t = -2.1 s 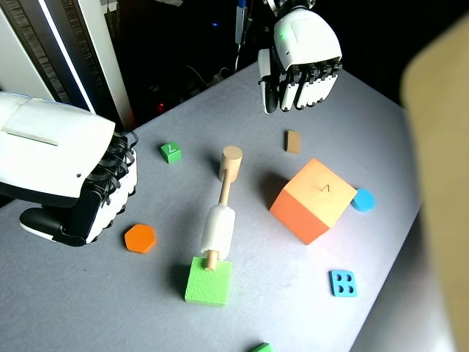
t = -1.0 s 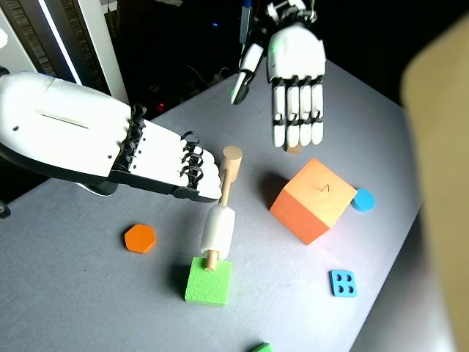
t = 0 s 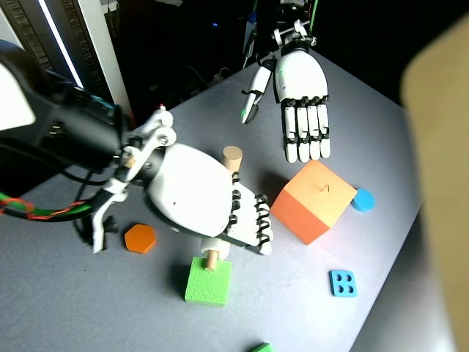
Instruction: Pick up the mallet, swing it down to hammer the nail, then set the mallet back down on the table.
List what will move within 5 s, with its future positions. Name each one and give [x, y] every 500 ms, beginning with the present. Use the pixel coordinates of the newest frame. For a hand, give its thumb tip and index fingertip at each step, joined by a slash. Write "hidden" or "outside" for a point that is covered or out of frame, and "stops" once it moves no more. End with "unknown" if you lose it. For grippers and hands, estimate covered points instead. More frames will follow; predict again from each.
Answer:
wooden mallet with white grip: [221, 209] [221, 209] [222, 209] [223, 210] [222, 210] [225, 209] [224, 208] [212, 205] [189, 204] [206, 193] [259, 182]
left robot hand: [214, 207]/[266, 207] [221, 207]/[262, 216] [225, 207]/[267, 215] [226, 207]/[265, 217] [226, 207]/[264, 219] [227, 206]/[255, 216] [225, 204]/[240, 212] [215, 199]/[224, 207] [195, 194]/[203, 206] [214, 182]/[222, 198] [267, 170]/[275, 188]
right robot hand: [244, 122]/[292, 161] [249, 130]/[297, 167] [252, 134]/[300, 171] [253, 137]/[301, 173] stops

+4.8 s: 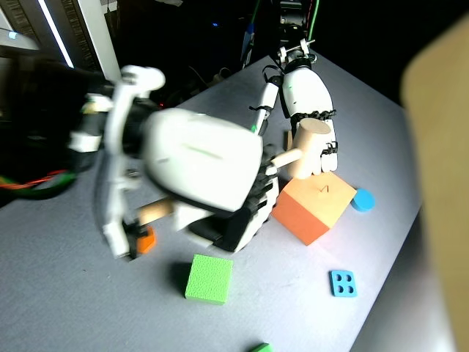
wooden mallet with white grip: [236, 181] [293, 183] [292, 193] [254, 219] [249, 209] [204, 185] [184, 185] [202, 182] [212, 183] [216, 196] [218, 199]
small thin nail: [328, 188] hidden hidden hidden hidden [319, 194] stops
left robot hand: [245, 169]/[253, 187] [300, 171]/[308, 189] [298, 181]/[303, 197] [248, 205]/[254, 228] [246, 194]/[254, 219] [209, 176]/[215, 191] [191, 174]/[196, 189] [210, 171]/[217, 185] [215, 171]/[242, 184] [217, 172]/[259, 184] [194, 172]/[246, 176]
right robot hand: [253, 139]/[303, 175] [253, 139]/[303, 175] [253, 139]/[303, 175] [251, 137]/[301, 175] [254, 138]/[303, 175] [254, 138]/[304, 175] [259, 135]/[308, 173] [259, 132]/[311, 175] [251, 123]/[300, 168] [247, 120]/[295, 166] [247, 120]/[295, 165]

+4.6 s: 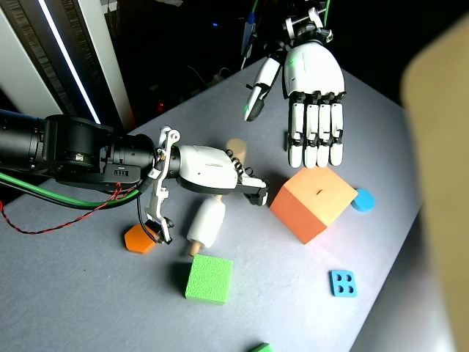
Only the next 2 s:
left robot hand: [217, 172]/[262, 184] [188, 172]/[242, 174] [160, 172]/[222, 165] [146, 179]/[210, 175] [139, 185]/[204, 185]

